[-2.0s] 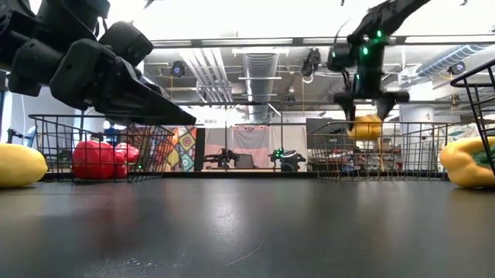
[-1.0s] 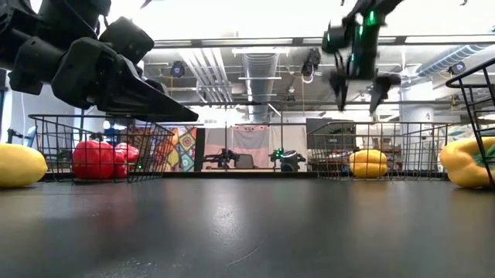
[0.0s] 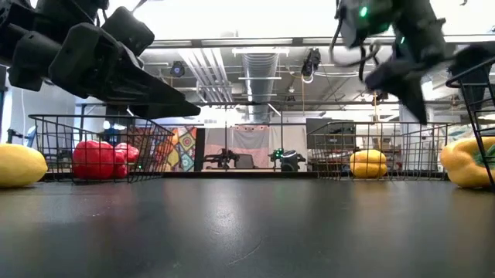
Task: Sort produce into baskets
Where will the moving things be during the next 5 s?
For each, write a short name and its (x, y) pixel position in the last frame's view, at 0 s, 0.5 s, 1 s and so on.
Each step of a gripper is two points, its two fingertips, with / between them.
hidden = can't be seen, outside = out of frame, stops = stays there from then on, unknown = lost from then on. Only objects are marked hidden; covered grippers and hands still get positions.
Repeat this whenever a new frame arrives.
yellow bell pepper: (368, 164) (368, 164) (368, 164) (368, 164) (368, 164) (368, 164) (365, 164) (351, 164) (347, 164) stops
yellow bell pepper with green stem: (473, 162) (470, 162) (468, 162) (418, 128) (358, 97) (384, 131) (388, 141) (383, 146) (381, 159) (378, 162) (376, 163)
bronze wire basket: (377, 151) (377, 151) (377, 151) (377, 151) (377, 151) (377, 151) (376, 151) (362, 151) stops
left gripper: (201, 111)/(176, 114) (201, 111)/(176, 114) (201, 111)/(176, 114) (200, 113)/(176, 115) (200, 114)/(176, 116) (198, 117)/(175, 117) (196, 122)/(172, 121) (195, 121)/(172, 121) (195, 121)/(172, 121) (198, 113)/(175, 115) (203, 102)/(178, 106)
right gripper: (425, 125)/(478, 117) (434, 151)/(485, 141) (442, 177)/(492, 164) (393, 138)/(438, 126) (340, 103)/(376, 98) (370, 140)/(398, 127) (374, 149)/(401, 137) (367, 154)/(394, 142) (365, 156)/(394, 145) (392, 143)/(427, 133) (426, 128)/(468, 117)

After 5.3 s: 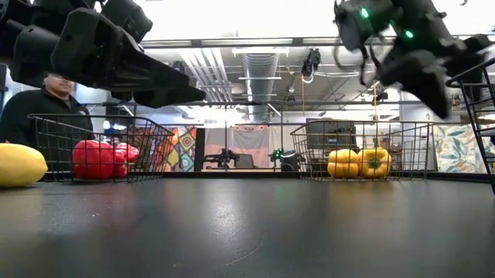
left gripper: (206, 96)/(180, 101) (207, 92)/(182, 98) (209, 89)/(183, 95) (210, 86)/(184, 92) (210, 86)/(184, 92) (210, 86)/(184, 92) (210, 85)/(184, 91) (210, 87)/(184, 93) stops
right gripper: (446, 118)/(492, 108) (463, 140)/(493, 127) (480, 162)/(493, 147) (487, 178)/(493, 162) (438, 154)/(471, 136) (462, 149)/(483, 134) (453, 141)/(477, 131) (454, 148)/(493, 133) (480, 166)/(493, 151) (479, 170)/(493, 155) (459, 166)/(493, 150)

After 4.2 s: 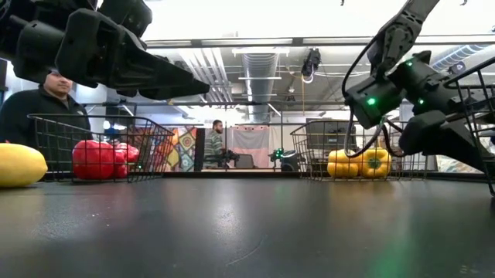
orange mango: hidden hidden (466, 153) (423, 132) hidden hidden hidden hidden hidden hidden hidden
left gripper: (210, 89)/(184, 94) (210, 89)/(184, 94) (210, 90)/(184, 94) (210, 90)/(184, 94) (210, 90)/(184, 95) (210, 88)/(184, 93) (210, 87)/(184, 93) (211, 87)/(184, 92) (211, 85)/(185, 91) (211, 85)/(185, 91) (184, 80)/(162, 82)
right gripper: (490, 173)/(493, 158) (471, 169)/(493, 153) (451, 165)/(493, 148) (404, 142)/(442, 127) outside outside outside outside outside outside outside

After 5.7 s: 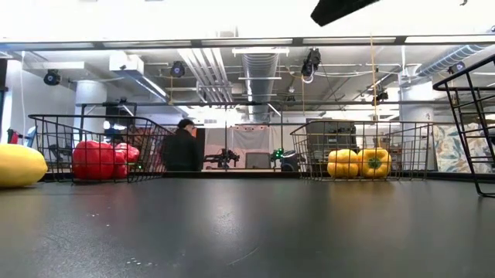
orange mango: hidden hidden hidden hidden hidden (142, 97) (165, 133) (182, 165) (170, 170) (170, 171) (169, 166)
left gripper: outside outside outside outside outside (148, 125)/(143, 104) (175, 162)/(177, 148) (190, 195)/(198, 174) (156, 149)/(180, 149) (125, 69)/(152, 101) (120, 77)/(144, 106)
right gripper: (312, 16)/(320, 25) outside (255, 9)/(259, 13) (254, 8)/(258, 13) (227, 21)/(236, 30) (180, 62)/(199, 78) (188, 87)/(200, 97) (192, 123)/(198, 128) (182, 138)/(190, 144) (144, 165)/(164, 159) (143, 188)/(164, 170)

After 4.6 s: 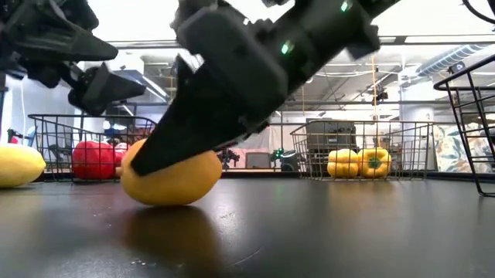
orange mango: (170, 171) (168, 164) (258, 29) hidden hidden hidden hidden hidden hidden hidden hidden
left gripper: (118, 53)/(145, 90) (121, 83)/(143, 110) (142, 134)/(124, 133) (136, 102)/(150, 117) (141, 85)/(161, 104) (144, 81)/(164, 101) (140, 80)/(162, 101) (134, 77)/(158, 101) (122, 78)/(143, 96) (93, 89)/(85, 66) (67, 114)/(52, 95)
right gripper: (135, 171)/(159, 162) (146, 192)/(165, 172) (249, 37)/(290, 45) outside outside outside outside outside outside (228, 15)/(247, 39) (231, 35)/(247, 54)

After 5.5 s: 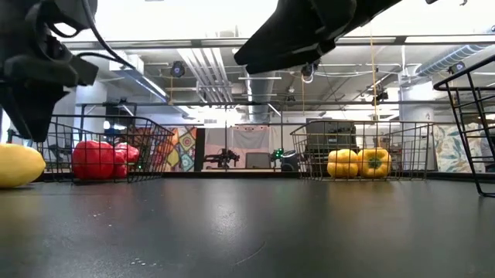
yellow mango: (12, 165) (7, 165) (2, 165) hidden hidden hidden hidden hidden hidden (36, 151) (119, 148)
left gripper: (42, 142)/(26, 139) (28, 166)/(33, 163) (5, 166)/(15, 160) outside outside outside outside outside outside (6, 190)/(46, 158) (120, 178)/(130, 156)
right gripper: (235, 59)/(247, 72) (235, 59)/(247, 72) (235, 59)/(248, 72) (237, 64)/(251, 77) (237, 66)/(252, 80) (237, 66)/(252, 80) (237, 66)/(252, 80) (237, 66)/(252, 80) (237, 66)/(252, 80) (257, 61)/(258, 75) (281, 61)/(284, 68)

